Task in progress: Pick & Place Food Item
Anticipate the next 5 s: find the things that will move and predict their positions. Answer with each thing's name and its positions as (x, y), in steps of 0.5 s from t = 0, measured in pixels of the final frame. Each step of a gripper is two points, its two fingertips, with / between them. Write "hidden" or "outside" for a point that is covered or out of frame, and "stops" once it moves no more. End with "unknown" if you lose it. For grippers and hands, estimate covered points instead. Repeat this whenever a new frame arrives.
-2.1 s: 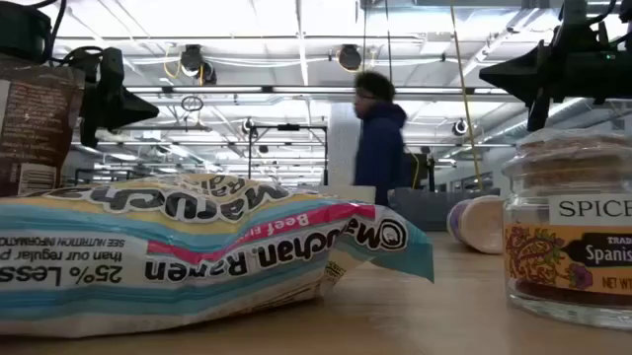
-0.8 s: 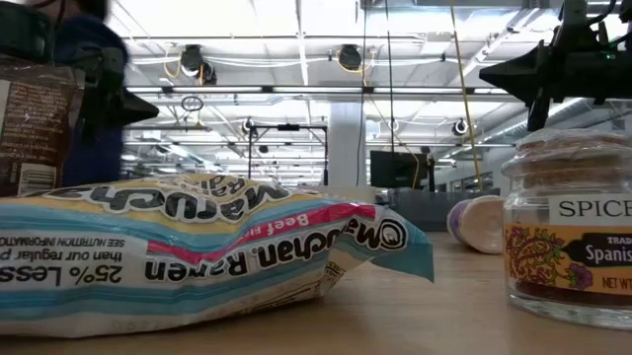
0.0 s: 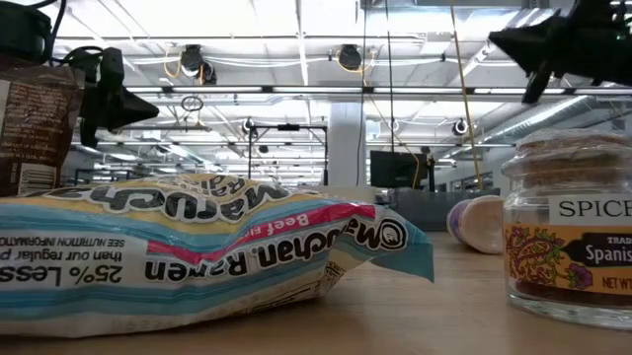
robot's left gripper: (160, 114)/(162, 112) (160, 114)/(162, 112) (161, 108)/(162, 105) (146, 47)/(146, 43) outside (225, 19)/(225, 15) (246, 64)/(247, 60) (262, 73)/(262, 70) (269, 45)/(269, 37) (276, 49)/(276, 28) (282, 26)/(281, 2)
robot's right gripper: (484, 51)/(484, 51) (428, 5)/(428, 5) (348, 16)/(348, 16) (332, 9)/(332, 9) outside outside outside outside outside outside outside/(333, 8)

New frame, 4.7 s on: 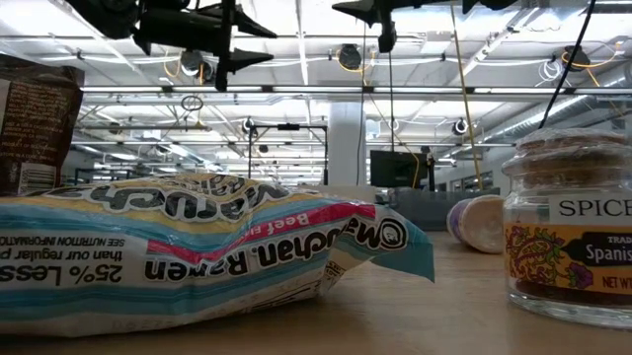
robot's left gripper: (275, 55)/(278, 35) (283, 11)/outside outside (214, 46)/(214, 22) (124, 80)/(118, 58) (79, 103)/(69, 81) (152, 147)/(143, 144) (207, 186)/(197, 193) (233, 199)/(227, 207) (228, 221)/(220, 231) (226, 223)/(219, 234)
robot's right gripper: outside/(332, 6) outside outside outside outside/(286, 1) outside/(298, 17) (303, 37)/(310, 77) (304, 40)/(315, 70) (327, 15)/(335, 43) (344, 26)/(353, 52) (344, 30)/(354, 55)

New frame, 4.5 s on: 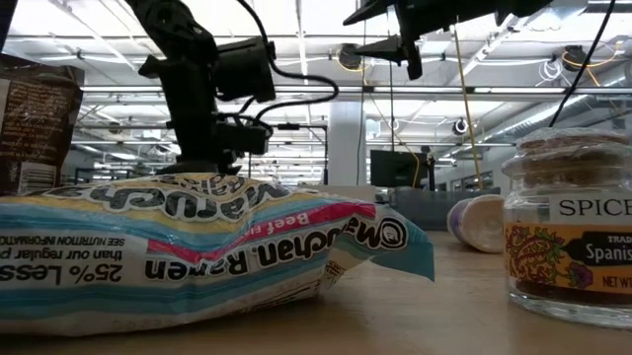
orange chicken ramen packet: hidden hidden hidden hidden (257, 174) (266, 149) (299, 90) (329, 64) (335, 54) stops
robot's left gripper: (228, 221)/(220, 231) (226, 223)/(219, 234) (228, 223)/(224, 233) (219, 235)/(219, 235) (240, 166)/(240, 166) (267, 91)/(267, 91) (297, 30)/(297, 30) (313, 9)/(313, 9) (317, 1)/(317, 1) outside outside
robot's right gripper: (344, 26)/(353, 52) (344, 30)/(354, 55) (344, 30)/(354, 56) (344, 30)/(354, 56) (344, 31)/(354, 56) (348, 16)/(356, 41) outside/(378, 19) outside/(369, 18) (361, 9)/(361, 36) (363, 26)/(363, 43) (364, 34)/(364, 35)

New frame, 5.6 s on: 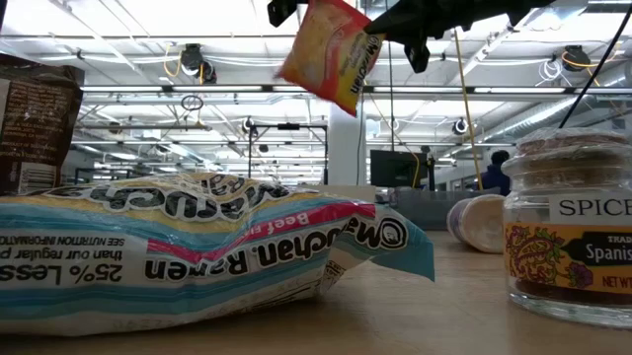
orange chicken ramen packet: (332, 52) (353, 61) (355, 57) (358, 55) (362, 55) (364, 54) (366, 54) (366, 58) (365, 60) stops
robot's left gripper: (321, 3)/outside outside (341, 6)/outside (352, 26)/(354, 13) (349, 30)/(350, 16) (344, 37)/(346, 26) (347, 30)/(348, 29) (350, 26)/(351, 18) (356, 25)/(357, 10) (354, 23)/(355, 22) (354, 23)/(354, 23)
robot's right gripper: (364, 32)/(364, 32) (366, 27)/(366, 27) (364, 15)/(364, 15) (366, 18)/(366, 18) (366, 18)/(366, 18) (366, 18)/(366, 18) stops

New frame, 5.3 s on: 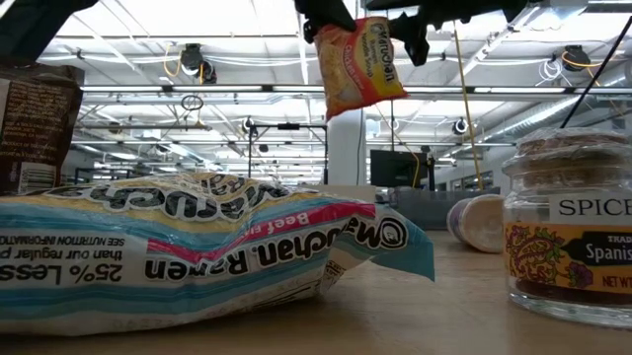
orange chicken ramen packet: (358, 66) (323, 65) (309, 69) (310, 77) (277, 88) (216, 113) (201, 143) (203, 156) (193, 158) (185, 169) (179, 182)
robot's left gripper: (351, 30)/(351, 29) (316, 28)/(316, 27) (295, 55)/(295, 55) (325, 49)/(325, 49) (275, 51)/(275, 51) (216, 85)/(216, 85) (213, 113)/(213, 113) (206, 126)/(206, 126) (196, 128)/(196, 128) (186, 147)/(186, 147) (182, 156)/(182, 156)
robot's right gripper: (367, 10)/(367, 30) (382, 37)/(386, 58) (381, 57)/(387, 78) (389, 48)/(390, 70) (397, 39)/(399, 60) (390, 57)/(395, 76) stops

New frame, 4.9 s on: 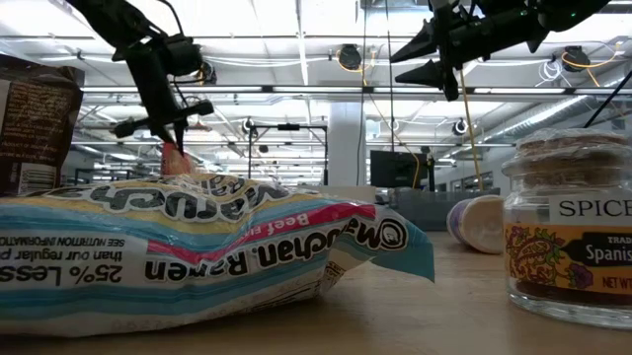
robot's left gripper: (183, 156)/(183, 156) (179, 155)/(179, 155) (180, 162)/(180, 162) (180, 163)/(180, 163) (176, 163)/(183, 162) (171, 163)/(188, 158) (221, 106)/(233, 96) (276, 78)/(284, 65) (307, 20)/outside outside outside
robot's right gripper: (389, 62)/(394, 79) (390, 63)/(395, 80) (390, 63)/(395, 80) (389, 63)/(395, 79) (389, 63)/(395, 79) (390, 63)/(395, 79) (390, 63)/(395, 79) (390, 63)/(395, 79) (391, 59)/(394, 78) (401, 72)/(401, 97) outside/(395, 6)

